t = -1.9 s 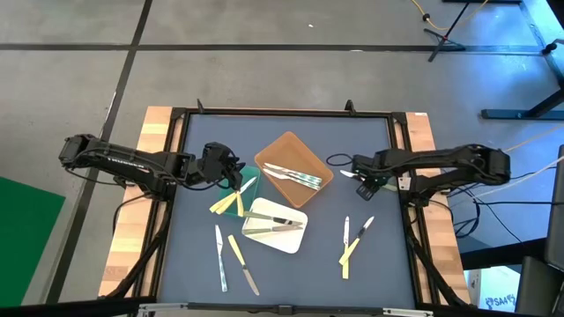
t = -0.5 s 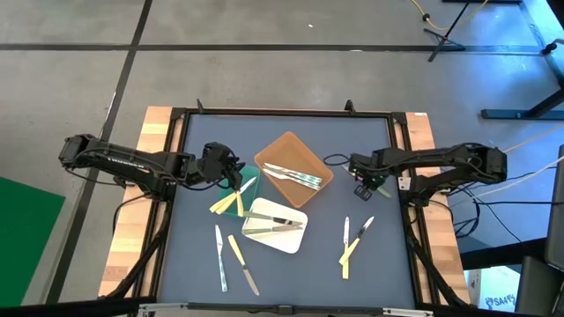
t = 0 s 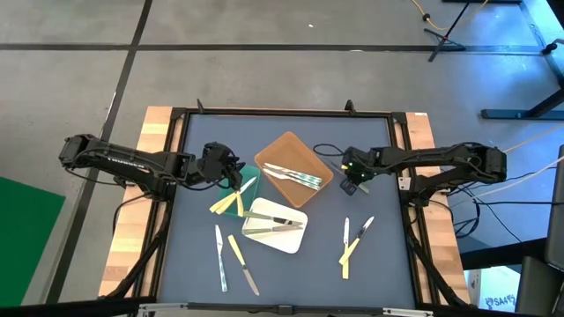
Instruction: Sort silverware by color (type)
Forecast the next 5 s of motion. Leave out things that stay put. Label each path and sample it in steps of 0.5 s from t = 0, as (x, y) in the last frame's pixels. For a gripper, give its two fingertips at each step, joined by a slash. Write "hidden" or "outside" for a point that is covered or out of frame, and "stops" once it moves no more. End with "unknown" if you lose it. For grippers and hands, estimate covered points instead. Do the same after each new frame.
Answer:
green-handled knife: (348, 176) (341, 170) (333, 158) (325, 141) (317, 117) (310, 108) stops
robot's left gripper: (240, 159)/(245, 163) (240, 159)/(245, 163) (240, 159)/(245, 163) (240, 159)/(245, 163) (244, 157)/(249, 161) (252, 148)/(256, 152) (274, 140)/(279, 146) (291, 128)/(296, 134) (302, 119)/(308, 124) stops
robot's right gripper: (349, 177)/(349, 176) (343, 172)/(344, 171) (335, 160)/(336, 159) (330, 149)/(331, 148) (323, 128)/(324, 127) (309, 113)/(310, 112) (309, 111)/(310, 110) stops

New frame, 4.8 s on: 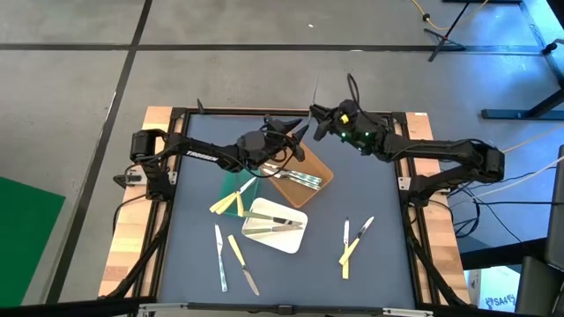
green-handled knife: (312, 105) (308, 104) (305, 105) (303, 106) (302, 107) (303, 108) (303, 108) (306, 110) (307, 115) (300, 140) (276, 187)
robot's left gripper: (302, 119)/(308, 125) (304, 121)/(309, 126) (301, 119)/(307, 125) (300, 120)/(306, 126) (302, 121)/(304, 124) (303, 122)/(304, 123) (303, 122)/(304, 123) (303, 123)/(304, 124) (303, 123)/(304, 124) (298, 147)/(299, 149) (258, 223)/(258, 224)
robot's right gripper: (311, 106)/(312, 105) (306, 110)/(307, 110) (302, 113)/(303, 113) (301, 115)/(302, 114) (301, 115)/(302, 114) (301, 115)/(302, 114) (300, 116)/(301, 115) (300, 116)/(304, 113) (317, 120)/(322, 115) (334, 128)/(339, 123) (335, 130)/(340, 125)

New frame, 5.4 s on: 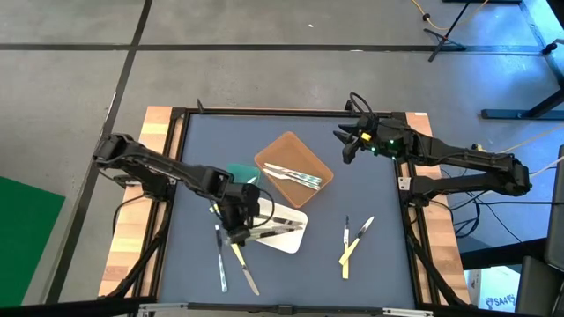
robot's left gripper: (242, 244)/(243, 245) (249, 239)/(250, 240) (254, 233)/(256, 233) (254, 231)/(258, 232) (253, 230)/(258, 231) (246, 230)/(252, 231) (240, 228)/(246, 229) (225, 239)/(232, 240) (217, 254)/(224, 255) (215, 266)/(222, 266) (220, 271)/(227, 271)

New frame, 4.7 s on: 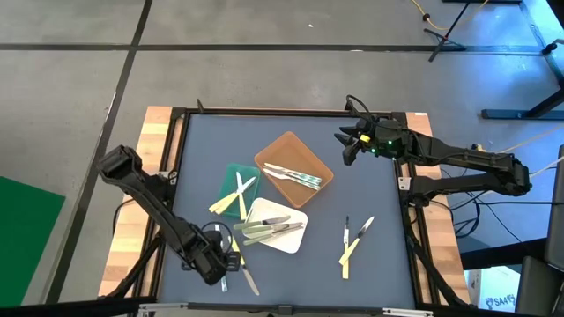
knife with teal patterned handle: (220, 258) (220, 258) (220, 258) (220, 258) (221, 259) (223, 263) (227, 269) (227, 264) (227, 259) (225, 241) (241, 193)
robot's left gripper: (219, 269)/(226, 270) (220, 271)/(227, 271) (219, 273)/(226, 273) (218, 275)/(225, 275) (217, 275)/(220, 275) (221, 281)/(223, 281) (225, 285)/(226, 286) (223, 282)/(225, 282) (225, 276)/(226, 276) (222, 261)/(223, 261) (245, 211)/(246, 212)
robot's right gripper: (335, 134)/(340, 129) (335, 134)/(340, 129) (335, 134)/(340, 129) (335, 134)/(340, 129) (335, 134)/(340, 129) (335, 134)/(340, 129) (335, 134)/(340, 129) (335, 134)/(340, 129) (335, 134)/(340, 129) (335, 135)/(340, 130) (330, 147)/(332, 141)

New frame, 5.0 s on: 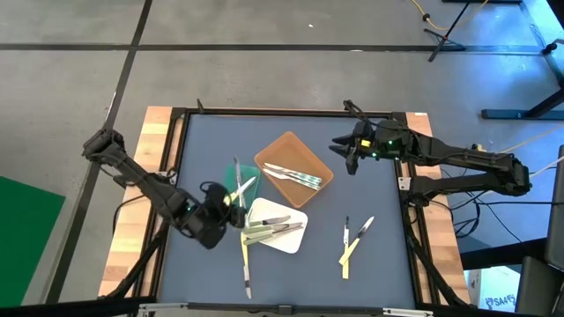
knife with teal patterned handle: (241, 193) (258, 165) (267, 150) (271, 145) (273, 143) (277, 143) (284, 145) (285, 147) stops
robot's left gripper: (245, 211)/(246, 212) (263, 180)/(264, 180) (269, 160)/(270, 160) (273, 156)/(274, 156) (278, 157)/(279, 157) (280, 157)/(281, 158) (288, 159)/(289, 159) (289, 162)/(290, 162) stops
robot's right gripper: (330, 147)/(332, 141) (314, 147)/(315, 141) (290, 150)/(290, 144) (282, 147)/(282, 141) (279, 153)/(280, 147) (279, 149)/(281, 143) (278, 154)/(279, 148) (278, 155)/(279, 150) stops

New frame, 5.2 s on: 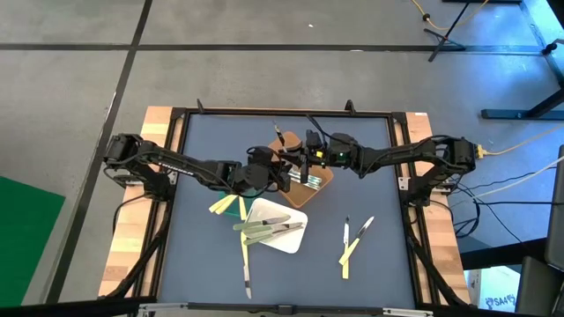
knife with teal patterned handle: (286, 151) (292, 151) (296, 158) (299, 165) (299, 169) (298, 171) stops
robot's left gripper: (286, 162)/(292, 165) (283, 168)/(288, 172) (270, 167)/(275, 172) (270, 165)/(275, 170) (270, 165)/(275, 170) (270, 165)/(275, 170) (270, 167)/(275, 171) (271, 172)/(275, 177) (259, 204)/(263, 207) (237, 236)/(243, 236) (241, 263)/(247, 263)
robot's right gripper: (279, 152)/(279, 152) (284, 150)/(284, 150) (298, 166)/(298, 166) (298, 173)/(299, 173) (298, 172)/(298, 171) (298, 173)/(298, 170) (298, 173)/(298, 170) (297, 171)/(298, 169) (296, 168)/(297, 166) (296, 160)/(297, 157) (297, 158)/(297, 155)

